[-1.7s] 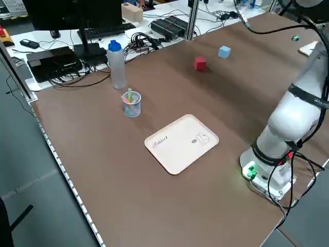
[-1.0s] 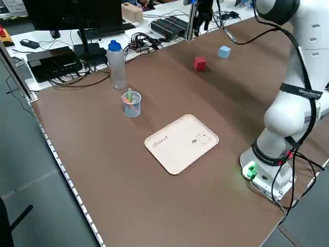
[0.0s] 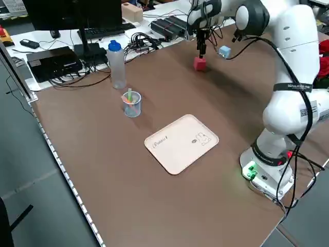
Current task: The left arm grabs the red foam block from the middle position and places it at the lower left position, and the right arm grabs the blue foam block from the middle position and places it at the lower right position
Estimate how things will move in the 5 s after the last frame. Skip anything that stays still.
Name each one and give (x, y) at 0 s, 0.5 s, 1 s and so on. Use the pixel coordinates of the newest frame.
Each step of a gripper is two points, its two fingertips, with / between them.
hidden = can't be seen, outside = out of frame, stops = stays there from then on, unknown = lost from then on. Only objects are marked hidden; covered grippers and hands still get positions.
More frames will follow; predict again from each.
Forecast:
red foam block: (200, 64) (200, 64) (200, 64) (194, 64) (188, 65) (181, 71) (179, 95) (177, 120) (174, 130) (171, 137) (169, 140)
blue foam block: (224, 52) (224, 52) (224, 52) (224, 52) (224, 52) (225, 52) (228, 51) (231, 51) hidden hidden hidden
left gripper: (202, 58)/(198, 51) (199, 62)/(197, 55) (202, 66)/(199, 61) (195, 69)/(194, 62) (187, 70)/(187, 62) (180, 76)/(181, 67) (178, 101)/(178, 92) (177, 126)/(175, 116) (174, 130)/(172, 120) (170, 130)/(169, 119) (170, 110)/(169, 99)
right gripper: (233, 42)/(239, 42) (226, 43)/(232, 43) (225, 43)/(231, 43) (224, 45)/(230, 45) (223, 48)/(229, 48) (223, 50)/(228, 49) (226, 50)/(231, 49) (229, 50)/(234, 48) outside outside outside

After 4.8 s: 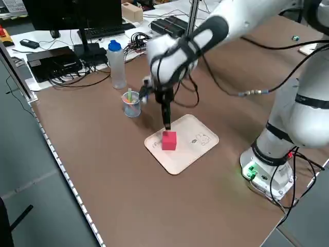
blue foam block: hidden hidden hidden (321, 34) (319, 39) (318, 44) stops
left gripper: (168, 130)/(167, 119) (174, 79)/(172, 70) (179, 29)/(178, 21) (199, 6)/(197, 1) outside outside outside outside outside outside outside
right gripper: outside outside outside (319, 32)/(325, 34) (317, 38)/(323, 39) (315, 43)/(321, 44) outside outside outside outside outside

